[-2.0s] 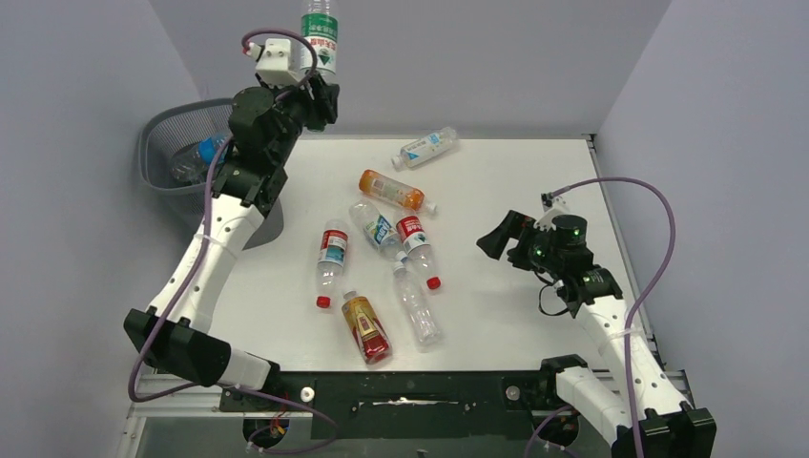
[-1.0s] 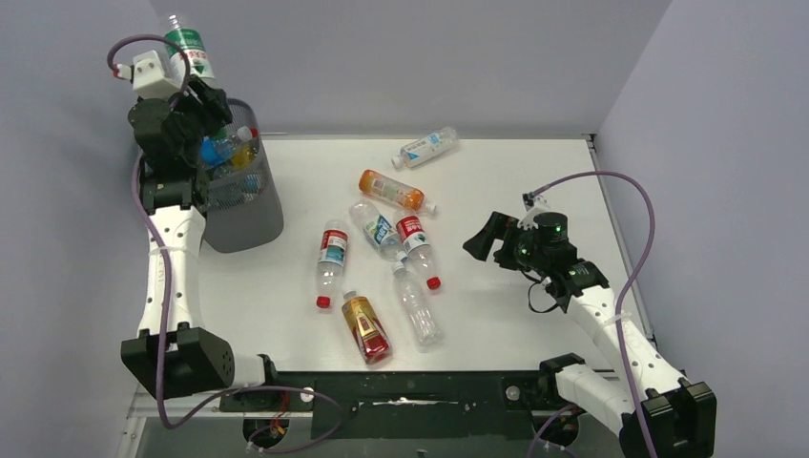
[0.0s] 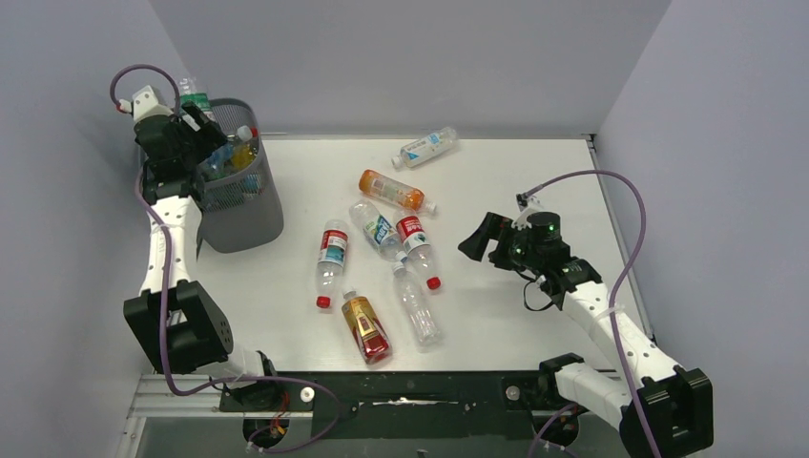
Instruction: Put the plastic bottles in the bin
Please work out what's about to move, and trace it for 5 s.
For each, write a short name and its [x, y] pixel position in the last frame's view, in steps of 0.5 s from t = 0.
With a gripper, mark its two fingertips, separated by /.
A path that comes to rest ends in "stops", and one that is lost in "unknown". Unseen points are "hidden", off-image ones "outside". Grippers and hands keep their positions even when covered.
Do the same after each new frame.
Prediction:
green-label water bottle: [196, 109] [210, 154] hidden [181, 178] stops
red-label water bottle: [417, 247] [417, 247] [417, 247] [417, 247] [417, 246] [418, 239] [424, 211] [417, 208] [408, 208] [402, 201] [350, 163]
clear unlabelled bottle: [417, 306] [417, 306] [417, 306] [417, 306] [403, 313] [397, 316] [404, 310] [412, 300] [416, 292] stops
robot's left gripper: [187, 143]/[216, 125] [195, 126]/[227, 108] [274, 108]/[311, 102] [325, 152]/[359, 151] [350, 187]/[382, 189] [365, 192]/[397, 195] [380, 195]/[410, 196] [388, 201]/[416, 200] [390, 206]/[416, 204] [395, 205]/[410, 203] [342, 154]/[358, 150]
robot's right gripper: [460, 246]/[489, 253] [457, 248]/[486, 255] [447, 254]/[476, 259] [423, 280]/[448, 281] [418, 283]/[433, 283] [424, 282]/[435, 281] [430, 263]/[441, 262] [424, 264]/[435, 262] [415, 266]/[426, 262] [408, 268]/[435, 258] [407, 266]/[439, 255]

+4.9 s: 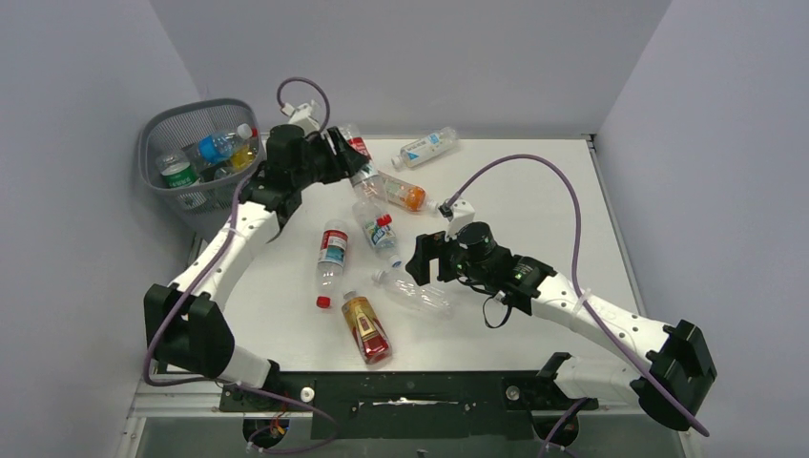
red-label water bottle: [364, 171] [265, 118] [194, 106] [183, 116] [203, 136] [203, 141] [204, 146] stops
clear unlabelled bottle: [416, 292] [416, 292] [416, 292] [416, 292] [416, 292] [416, 291] [416, 290] [414, 290] [415, 289] [418, 275] [429, 240]
robot's left gripper: [350, 162]/[365, 158] [252, 108]/[268, 100] [159, 103]/[173, 90] [152, 112]/[169, 99] [159, 124]/[187, 103] [222, 102]/[256, 89] [300, 126]/[334, 122] [330, 162]/[363, 161] [337, 171]/[369, 170] [353, 175]/[380, 172] [376, 193]/[394, 183]
robot's right gripper: [407, 266]/[439, 255] [407, 267]/[439, 256] [404, 268]/[436, 257] [402, 269]/[434, 258] [401, 269]/[433, 258] [402, 272]/[434, 260] [406, 288]/[437, 274] [405, 310]/[435, 292] [412, 308]/[431, 296] [415, 292]/[431, 281] [430, 261]/[449, 254]

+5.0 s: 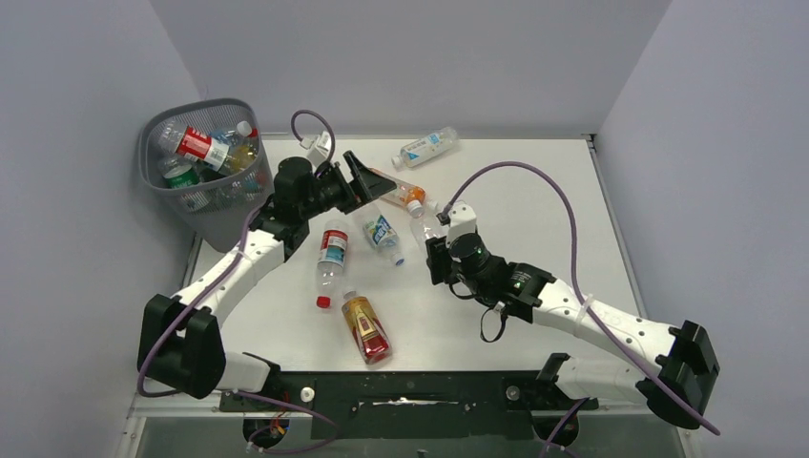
clear unlabelled bottle: [430, 238] [435, 218] [432, 215] [429, 213] [405, 192] [330, 147] [226, 114] [213, 123] [216, 137] [220, 138] [216, 128]
robot's left gripper: [377, 194]/[395, 184] [402, 205]/[419, 195] [413, 211]/[430, 202] [418, 211]/[432, 204] [411, 196]/[423, 192] [301, 108]/[317, 102] [193, 97]/[212, 86] [170, 108]/[192, 97] [181, 115]/[204, 106] [187, 118]/[223, 106] [195, 104]/[232, 90]
robot's right gripper: [430, 260]/[450, 252] [431, 241]/[452, 234] [430, 240]/[451, 232] [424, 240]/[445, 232] [416, 243]/[454, 228] [424, 241]/[464, 228] [423, 248]/[462, 235] [418, 254]/[456, 239] [415, 255]/[453, 241] [414, 257]/[452, 243] [408, 263]/[444, 248]

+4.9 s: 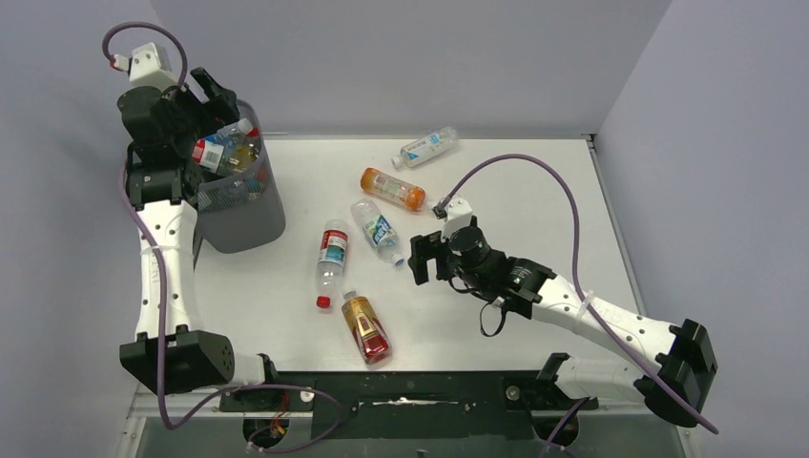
clear unlabelled bottle: [217, 129] [210, 119] [203, 114] stops
gold and red tea bottle: [365, 329] [365, 329] [365, 329] [361, 330] [354, 331] [372, 329] [402, 281] [417, 255] [428, 234] [433, 228] [433, 225]
robot's left gripper: [195, 106]/[232, 93] [220, 108]/[256, 97] [260, 135]/[294, 127] [274, 143]/[308, 137] [295, 161]/[328, 156] [313, 173]/[345, 170] [337, 181]/[366, 178] [380, 202]/[405, 199] [408, 214]/[432, 212] [423, 219]/[443, 217] [428, 215]/[444, 214]
robot's right gripper: [410, 261]/[446, 246] [397, 280]/[431, 262] [371, 315]/[399, 290] [354, 341]/[378, 312] [348, 348]/[366, 324] [367, 341]/[381, 322] [393, 295]/[412, 281] [410, 263]/[430, 252] [421, 244]/[442, 233] [423, 241]/[444, 231] [421, 240]/[454, 226]

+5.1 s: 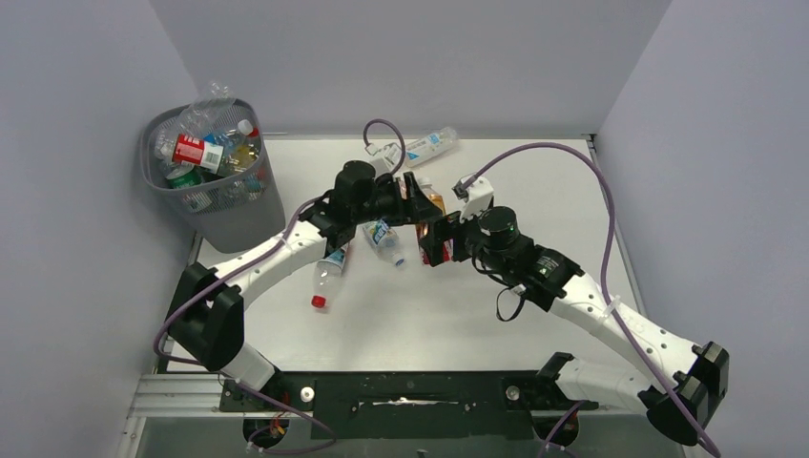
gold and red tea bottle: [432, 224] [363, 155] [305, 133] [249, 123] [217, 122] [220, 138] stops
blue-and-green-label water bottle: [378, 233] [378, 233] [378, 233] [378, 233] [378, 233] [378, 233] [377, 233] [376, 233] [376, 230] [381, 218] [391, 183]
robot's left gripper: [423, 212]/[440, 211] [360, 151]/[379, 148] [245, 102]/[266, 93] [188, 102]/[209, 90] [179, 114]/[210, 98] [177, 117]/[209, 99] [258, 117]/[289, 108] [296, 139]/[328, 134] [309, 150]/[341, 146] [323, 164]/[353, 161] [341, 181]/[365, 174]
robot's right gripper: [421, 239]/[457, 223] [425, 243]/[461, 228] [424, 250]/[459, 235] [418, 255]/[452, 240] [414, 259]/[448, 244] [412, 259]/[445, 244] [401, 258]/[431, 243] [388, 259]/[410, 247] [388, 259]/[397, 253] [396, 246]/[406, 240] [406, 222]/[416, 215]

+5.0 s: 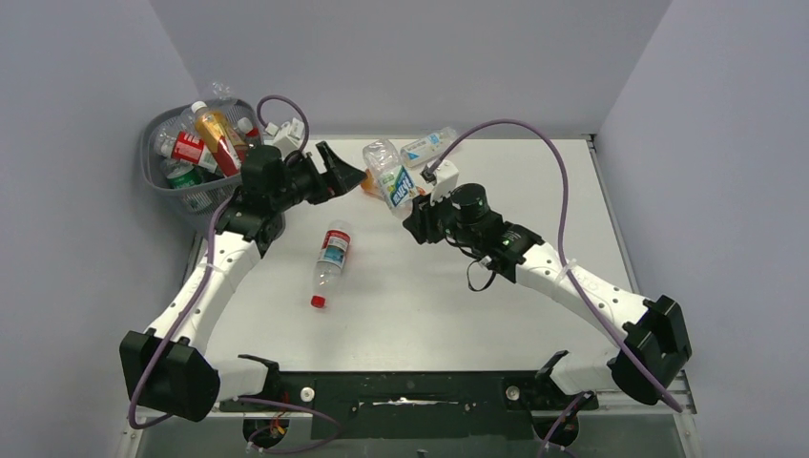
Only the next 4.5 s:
blue-and-green-label water bottle: [392, 181] [389, 187] [387, 193] [366, 182] [276, 115] [242, 132] [209, 151] [181, 168] stops
robot's left gripper: [342, 182]/[365, 174] [361, 187]/[379, 178] [369, 185]/[386, 177] [374, 181]/[384, 178] [265, 102]/[282, 96] [156, 106]/[180, 94] [141, 140]/[165, 126] [142, 161]/[178, 138] [125, 129]/[165, 106] [232, 119]/[271, 110]
robot's right gripper: [406, 221]/[417, 215] [403, 229]/[413, 222] [400, 234]/[410, 227] [388, 243]/[412, 224] [391, 246]/[419, 224] [393, 256]/[421, 234] [390, 266]/[417, 245] [390, 267]/[416, 247] [391, 269]/[417, 250] [405, 245]/[435, 234]

